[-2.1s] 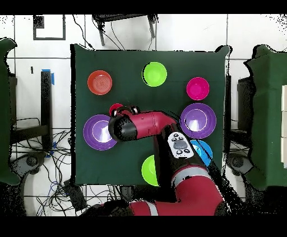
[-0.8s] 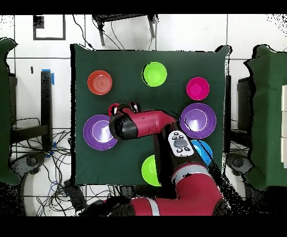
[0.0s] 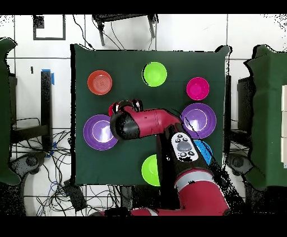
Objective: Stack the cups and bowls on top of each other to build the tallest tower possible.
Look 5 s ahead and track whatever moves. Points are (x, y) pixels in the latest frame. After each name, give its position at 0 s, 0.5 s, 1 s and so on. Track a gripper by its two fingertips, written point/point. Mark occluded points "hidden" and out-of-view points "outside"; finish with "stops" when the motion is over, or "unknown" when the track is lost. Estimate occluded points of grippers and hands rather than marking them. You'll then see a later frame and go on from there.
small red cup: (117, 111) (117, 111) (117, 111) (117, 111) (122, 114) (122, 118) (122, 115) (122, 114) (124, 113) (127, 114) hidden
gripper: (123, 100)/(132, 99) (122, 104)/(130, 103) (120, 106)/(128, 105) (121, 111)/(130, 109) (125, 115)/(133, 113) (127, 118)/(134, 116) (129, 116)/(129, 116) (129, 115)/(129, 115) (132, 115)/(132, 115) (136, 116)/(136, 116) (138, 118)/(138, 118)

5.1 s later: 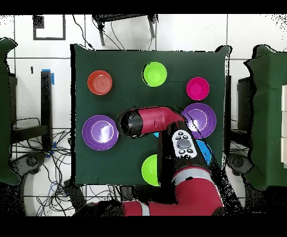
small red cup: hidden hidden (128, 132) (125, 134) (124, 134) (126, 136) (125, 139) stops
gripper: (139, 120)/(139, 120) (142, 124)/(142, 124) (139, 131)/(139, 131) (131, 135)/(131, 135) (131, 133)/(131, 133) (134, 135)/(134, 135) (133, 138)/(133, 138) (132, 140)/(132, 140) (132, 140)/(132, 140) (129, 141)/(135, 140) (128, 141)/(136, 140)

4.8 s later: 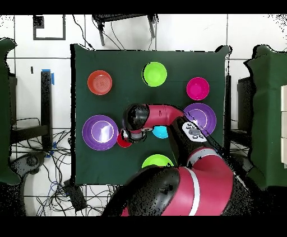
gripper: (128, 141)/(136, 140) (128, 140)/(136, 140) (129, 139)/(138, 139) (134, 143)/(142, 142) (135, 145)/(143, 144) (134, 134)/(142, 133) (133, 130)/(141, 129) (138, 128)/(147, 126) (137, 127)/(146, 126) (126, 130)/(135, 128) (122, 132)/(131, 129)

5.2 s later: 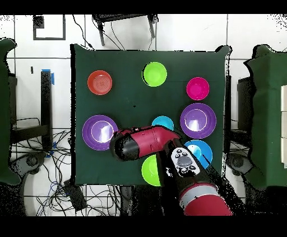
gripper: (124, 132)/(132, 130) (129, 132)/(137, 131) (131, 133)/(140, 131) (132, 132)/(141, 130) (134, 134)/(143, 132) (134, 134)/(142, 132) (134, 136)/(143, 134) (134, 139)/(142, 138) (132, 142)/(140, 140) (131, 142)/(139, 140) (135, 141)/(143, 139)

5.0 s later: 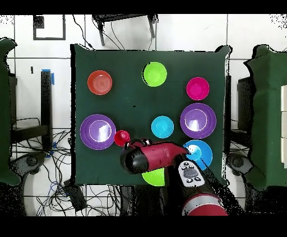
gripper: (134, 141)/(142, 139) (137, 140)/(145, 139) (135, 140)/(143, 138) (132, 139)/(141, 137) (132, 137)/(141, 136) (126, 137)/(135, 136) (122, 139)/(130, 137) stops

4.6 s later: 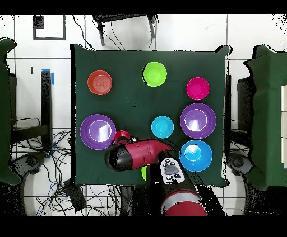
small red cup: (122, 138) (122, 138) (122, 138) (122, 138) (122, 138) (122, 137) (122, 135) (126, 130) (127, 125) (121, 119) (125, 98)
gripper: (122, 139)/(131, 138) (124, 138)/(132, 136) (127, 134)/(136, 133) (127, 135)/(135, 134) (126, 136)/(134, 134) (129, 134)/(129, 134) (130, 133)/(130, 133) (136, 127)/(136, 127) (137, 123)/(137, 123) (131, 118)/(131, 118) (138, 96)/(138, 96)

